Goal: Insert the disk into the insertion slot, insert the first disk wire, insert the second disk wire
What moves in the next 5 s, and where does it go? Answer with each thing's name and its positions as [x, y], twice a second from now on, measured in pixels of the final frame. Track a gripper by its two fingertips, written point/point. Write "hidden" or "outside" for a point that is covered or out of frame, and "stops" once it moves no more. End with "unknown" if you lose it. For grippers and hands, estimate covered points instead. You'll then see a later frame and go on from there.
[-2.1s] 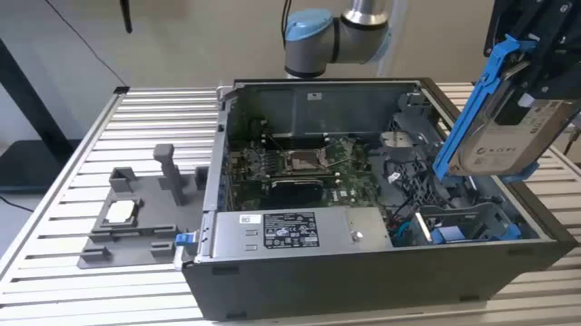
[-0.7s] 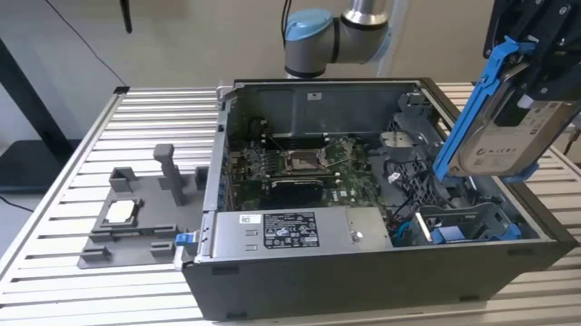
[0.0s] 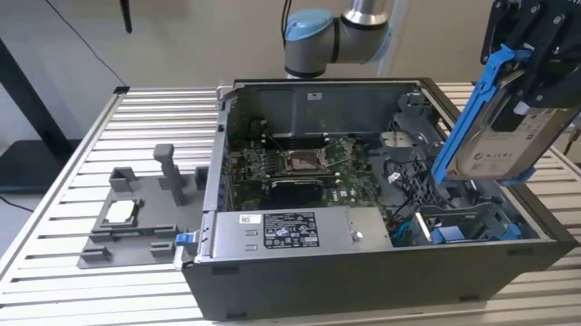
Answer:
hard disk in blue caddy: [514, 121] [512, 126] [511, 129] [509, 135] [508, 140] [507, 143] [507, 143] [505, 148] [502, 152] [500, 157] [498, 162]
gripper: [487, 116]/[500, 129] [486, 120]/[499, 133] [485, 124]/[498, 138] [485, 128]/[498, 142] [484, 133]/[496, 147] [483, 136]/[496, 150] [483, 136]/[496, 150] [481, 139]/[494, 153] [479, 144]/[491, 158] [477, 147]/[489, 161] [475, 152]/[487, 166]

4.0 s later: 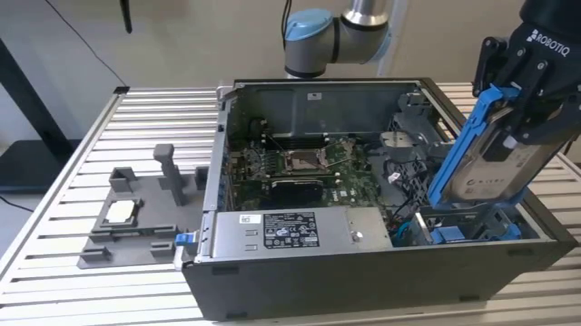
hard disk in blue caddy: [502, 152] [500, 157] [498, 162] [496, 166] [494, 171] [492, 175] [491, 177] [489, 180] [487, 184] [483, 190] [479, 196]
gripper: [479, 144]/[491, 158] [477, 147]/[489, 161] [475, 152]/[487, 166] [474, 156]/[486, 170] [471, 161]/[483, 175] [469, 165]/[480, 179] [469, 167]/[480, 181] [468, 169]/[479, 183] [465, 173]/[477, 187] [462, 178]/[473, 192] [458, 184]/[469, 198]

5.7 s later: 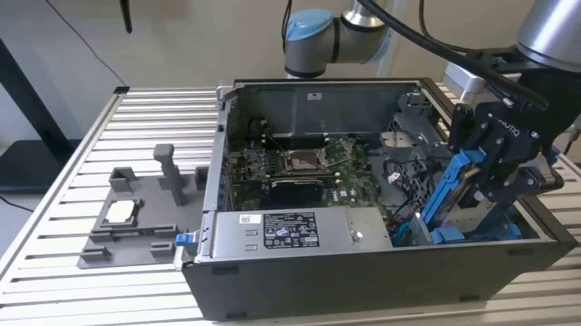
hard disk in blue caddy: [474, 202] [472, 202] [466, 212] [453, 235] [446, 248] stops
gripper: [453, 189]/[464, 203] [449, 188]/[459, 202] [449, 188]/[459, 202] [448, 186]/[460, 203] [447, 183]/[462, 206] [447, 183]/[463, 205] [447, 183]/[463, 205] [446, 182]/[462, 204] [448, 175]/[464, 198] [451, 170]/[467, 192] [453, 166]/[469, 187]

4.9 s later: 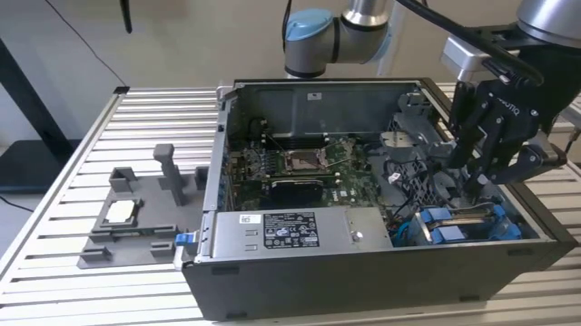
gripper: [452, 166]/[468, 188] [456, 162]/[471, 183] [461, 160]/[477, 180] [464, 159]/[481, 179] [464, 158]/[480, 179] [461, 158]/[477, 177] [459, 157]/[471, 171] [460, 158]/[469, 170] [460, 158]/[469, 170] [463, 153]/[473, 164] [464, 153]/[474, 165]

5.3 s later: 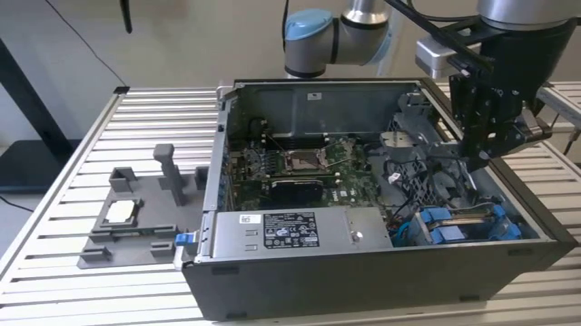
gripper: [465, 155]/[475, 166] [468, 158]/[478, 169] [468, 160]/[478, 171] [468, 161]/[478, 171] [471, 164]/[475, 169] [471, 164]/[475, 169] [468, 166]/[473, 171] [469, 170]/[474, 175] [470, 173]/[475, 178] [471, 177]/[475, 182] [474, 181]/[478, 186]

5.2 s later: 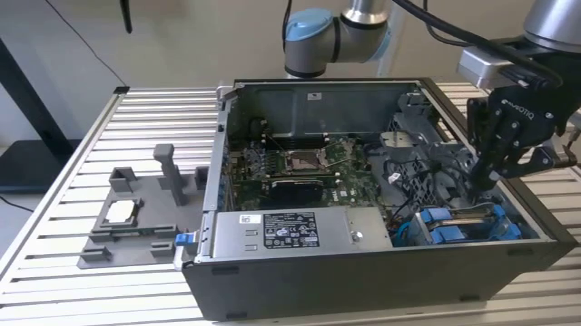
gripper: [475, 182]/[480, 187] [478, 185]/[482, 190] [476, 187]/[481, 192] [475, 189]/[479, 194] [473, 191]/[477, 196] [474, 192]/[478, 197] [474, 193]/[478, 198] [481, 195]/[485, 200] stops

